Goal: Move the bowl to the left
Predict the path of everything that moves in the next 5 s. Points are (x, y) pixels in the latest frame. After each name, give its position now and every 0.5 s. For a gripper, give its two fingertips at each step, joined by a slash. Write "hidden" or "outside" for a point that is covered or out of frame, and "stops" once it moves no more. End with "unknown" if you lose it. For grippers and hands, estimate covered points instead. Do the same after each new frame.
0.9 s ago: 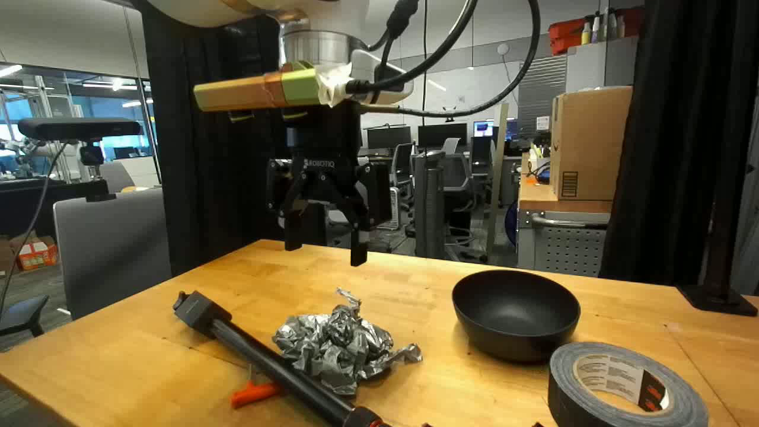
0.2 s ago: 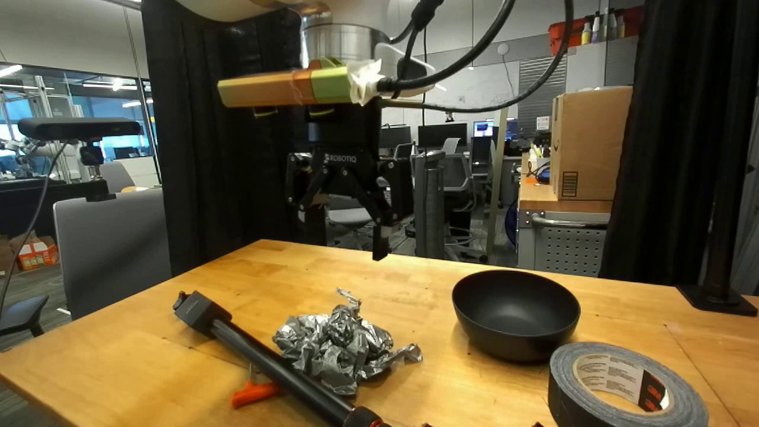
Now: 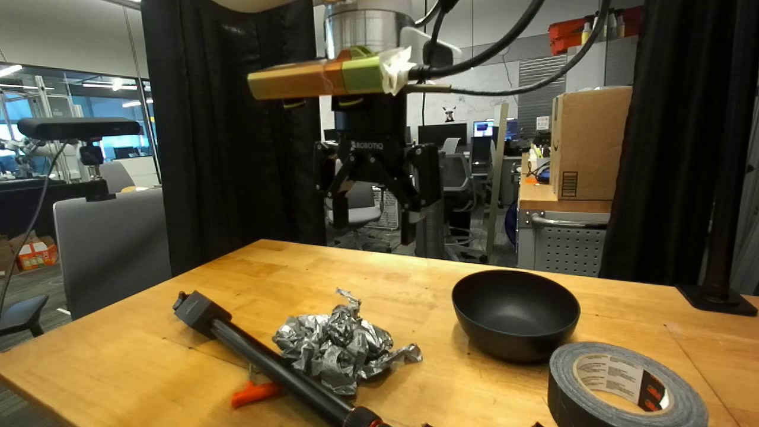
black bowl: (516, 316) (516, 316) (516, 316) (516, 316) (516, 316) (512, 314) (504, 315) (494, 318) (475, 317) (449, 299) (396, 284)
gripper: (406, 244)/(343, 231) (452, 209)/(389, 205) (445, 239)/(388, 234) (454, 279)/(398, 272) (464, 288)/(406, 284) (457, 309)/(399, 304) (452, 317)/(395, 310) (440, 323)/(406, 318) (427, 317)/(420, 316) (398, 287)/(396, 287) (349, 279)/(346, 279)

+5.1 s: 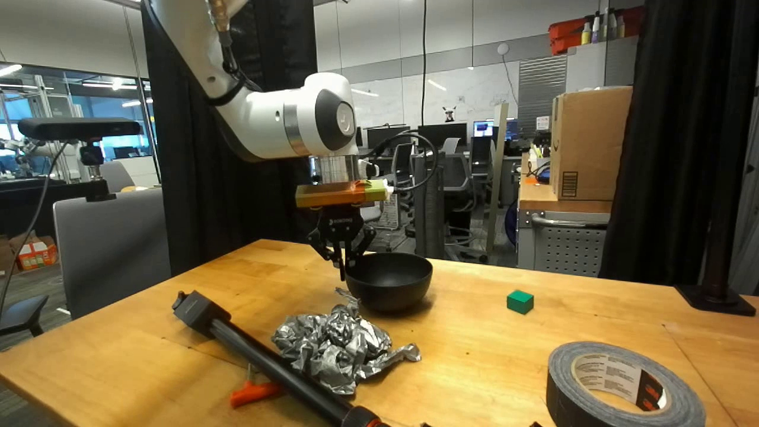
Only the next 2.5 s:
black bowl: (389, 282) (346, 270) (310, 261) (307, 260) stops
gripper: (347, 278)/(344, 279) (309, 269)/(307, 269) (277, 258)/(274, 259) (276, 256)/(262, 258) stops

